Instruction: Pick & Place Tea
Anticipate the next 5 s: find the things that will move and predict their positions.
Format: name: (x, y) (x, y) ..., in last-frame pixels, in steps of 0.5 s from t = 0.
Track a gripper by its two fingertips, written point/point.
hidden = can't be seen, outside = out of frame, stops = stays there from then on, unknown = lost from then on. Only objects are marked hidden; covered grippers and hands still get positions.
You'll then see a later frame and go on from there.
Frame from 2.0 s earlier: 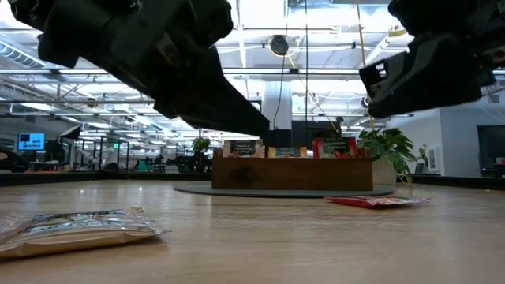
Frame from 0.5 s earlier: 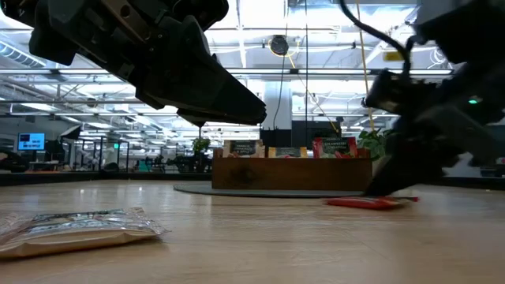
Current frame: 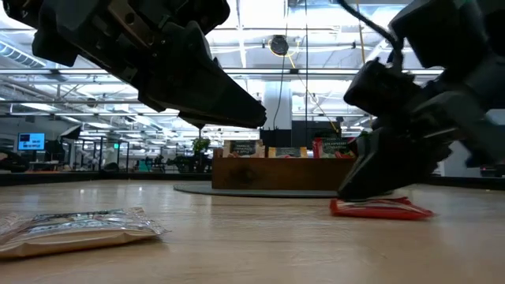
tan vanilla cinnamon apple tea packet: (71, 232) (71, 232) (71, 232) (116, 227) (192, 218) (211, 216) (230, 213) (248, 210) (260, 212) (255, 210) (235, 202)
red strawberry tea packet: (380, 208) (390, 211) stops
robot's left gripper: (266, 122)/(265, 119) (233, 133)/(228, 129) outside (100, 224)/(91, 226) (154, 213)/(149, 213) (123, 170)/(112, 162) (179, 228)/(175, 227) (216, 217)/(216, 216) (257, 143)/(257, 139) (249, 178)/(252, 175) (248, 178)/(251, 175)
robot's right gripper: (351, 225)/(351, 225) (343, 189)/(343, 189) (328, 121)/(328, 121) (332, 117)/(332, 117) (322, 91)/(322, 91) (313, 84)/(313, 84) (278, 128)/(278, 128) (270, 146)/(270, 146) (261, 148)/(261, 148) (267, 223)/(267, 223) (270, 282)/(270, 282)

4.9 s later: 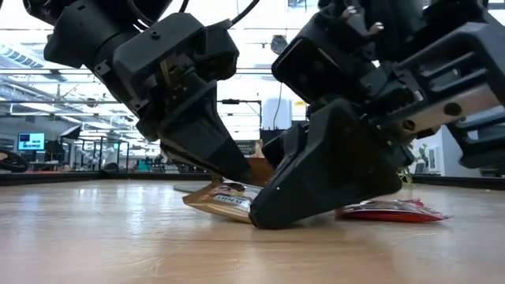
tan vanilla cinnamon apple tea packet: (235, 203) (234, 200) (233, 200) (233, 200) (234, 198) (237, 146) (241, 61) (205, 56) (215, 86) (226, 82) (232, 82)
robot's left gripper: (248, 179)/(250, 177) (231, 165)/(242, 149) (228, 193)/(248, 171) (241, 211)/(257, 191) (244, 203)/(247, 195) (256, 165)/(256, 164) (240, 55)/(240, 54) (191, 43)/(190, 43) (209, 73)/(208, 73) (218, 70)/(218, 69) (238, 59)/(238, 59)
robot's right gripper: (263, 274)/(263, 274) outside outside outside outside (311, 214)/(310, 213) (355, 55)/(341, 54) (315, 66)/(306, 67) (284, 18)/(274, 39) (269, 25)/(263, 48) (263, 29)/(259, 53)

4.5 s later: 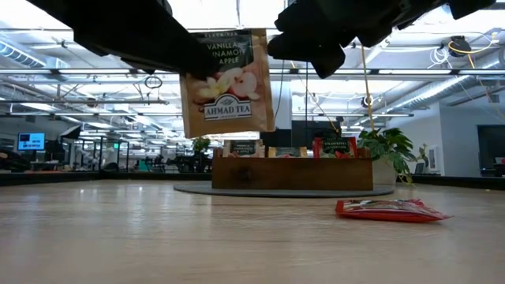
tan vanilla cinnamon apple tea packet: (226, 82) (232, 82) (238, 81) (242, 81) (253, 88) (285, 107) (274, 78) (263, 49) (245, 28) (230, 104) (237, 125)
robot's left gripper: (218, 70)/(218, 69) (238, 59)/(238, 59) (241, 60)/(241, 59) (236, 70)/(236, 70) (231, 64)/(229, 61) (169, 86)/(156, 79) (152, 150)/(151, 150) (170, 152)/(168, 151) (171, 150)/(169, 149) (169, 151)/(167, 150) (165, 156)/(163, 156)
robot's right gripper: (269, 25)/(263, 48) (263, 29)/(259, 53) (249, 45)/(244, 64) (239, 50)/(237, 56) (243, 56)/(243, 56) (288, 95)/(288, 95) (289, 106)/(289, 106) (275, 59)/(275, 59) (249, 13)/(249, 13) (231, 90)/(231, 90) (237, 115)/(237, 115)

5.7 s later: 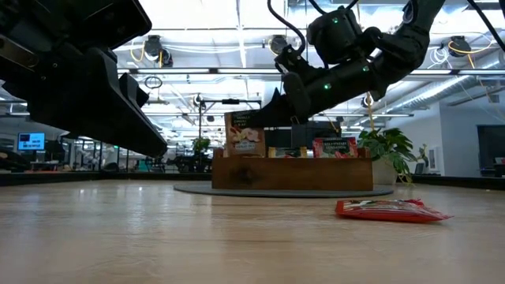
tan vanilla cinnamon apple tea packet: (245, 134) (243, 154) (245, 161) (245, 161) (245, 161) (245, 161) (245, 161) (245, 161) (245, 161) (245, 161) hidden
red strawberry tea packet: (390, 211) (390, 211) (390, 211) (390, 211) (390, 211) (390, 211) (390, 211) (390, 211) (390, 211) (392, 210) (403, 206)
robot's left gripper: (166, 155)/(164, 155) (166, 156)/(164, 156) (165, 158)/(163, 157) (166, 156)/(164, 156) (167, 154)/(165, 153) (177, 139)/(176, 138) (178, 148)/(175, 147) (210, 80)/(207, 76) (349, 154)/(349, 154) (370, 191)/(370, 191) (365, 224)/(366, 224)
robot's right gripper: (245, 123)/(245, 123) (242, 144)/(242, 144) (245, 153)/(246, 153) (241, 132)/(244, 134) (284, 55)/(283, 57) (415, 55)/(414, 55) (489, 145)/(489, 145) (464, 165)/(464, 165) (446, 177)/(444, 177) (406, 172)/(406, 172) (429, 204)/(421, 212)

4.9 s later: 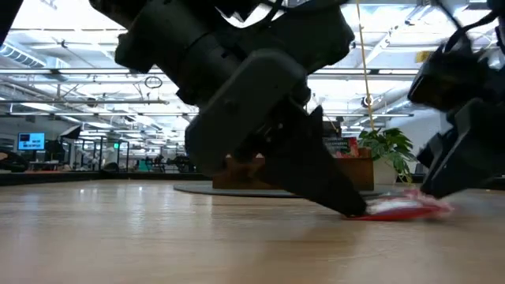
red strawberry tea packet: (399, 207) (418, 203) (420, 202) (421, 201) (423, 199) (418, 184) (395, 118) (363, 68) (337, 98) (339, 117) (341, 137)
robot's left gripper: (361, 215)/(362, 216) (363, 239)/(363, 239) (365, 239)/(366, 239) (365, 238)/(366, 239) (365, 237)/(365, 238) (360, 229)/(361, 232) (301, 212)/(300, 218) (257, 212)/(257, 212) (248, 196)/(244, 203) stops
robot's right gripper: (430, 197)/(422, 202) (429, 187)/(422, 209) (407, 194)/(406, 211) (415, 196)/(412, 211) (450, 224)/(446, 236) (434, 216)/(434, 217) (415, 111)/(415, 111) (371, 51)/(371, 51) (348, 92)/(348, 92) (341, 104)/(341, 104) (345, 125)/(345, 125)

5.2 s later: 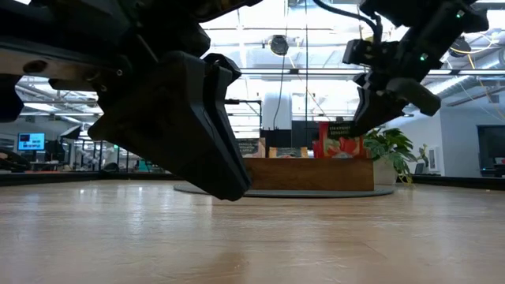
red strawberry tea packet: (342, 144) (343, 151) (342, 155) stops
robot's left gripper: (246, 193)/(241, 200) (247, 193)/(243, 198) (252, 191)/(248, 197) (249, 193)/(245, 199) (227, 21)/(223, 19) (122, 16)/(122, 16) (121, 36)/(121, 36) (126, 35)/(126, 35) (125, 45)/(125, 45) (112, 78)/(112, 78) (112, 76)/(112, 76)
robot's right gripper: (348, 136)/(348, 136) (349, 143)/(349, 143) (350, 150)/(350, 150) (344, 132)/(343, 131) (382, 32)/(378, 35) (421, 48)/(421, 48) (427, 46)/(427, 46) (433, 38)/(433, 38) (419, 68)/(419, 68) (417, 72)/(417, 72) (407, 76)/(407, 76)

